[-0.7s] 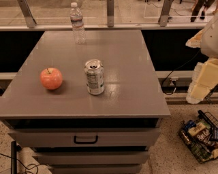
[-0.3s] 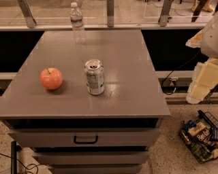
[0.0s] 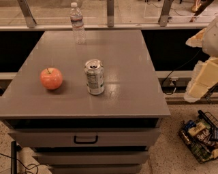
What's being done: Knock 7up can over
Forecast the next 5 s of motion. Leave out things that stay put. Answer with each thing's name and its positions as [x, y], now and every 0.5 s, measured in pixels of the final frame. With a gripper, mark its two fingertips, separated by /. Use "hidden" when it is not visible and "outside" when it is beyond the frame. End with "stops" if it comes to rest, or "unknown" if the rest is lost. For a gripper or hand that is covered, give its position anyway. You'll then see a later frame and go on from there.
robot gripper: [187, 43]/[188, 100] [177, 45]/[174, 100] [168, 47]/[162, 100] [159, 49]/[151, 101] [150, 51]/[141, 102] [136, 58]/[123, 104] [126, 61]/[109, 104] [117, 61]/[97, 102] [111, 60]/[88, 100] [106, 59]/[82, 98] [100, 65]/[80, 93]

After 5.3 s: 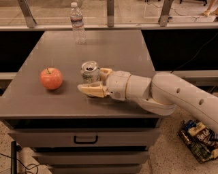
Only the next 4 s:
silver 7up can: [91, 79] [94, 71] [96, 63] [99, 58] [104, 61] [106, 64] [105, 66] [102, 72] [101, 78]
robot gripper: [95, 71]/[79, 87] [96, 62]/[83, 80] [98, 53]/[87, 74] [99, 48]/[93, 70] [101, 53]/[103, 73] [101, 56]/[110, 76] [98, 58]/[111, 77] [95, 65]/[109, 83] [93, 71]/[108, 88]

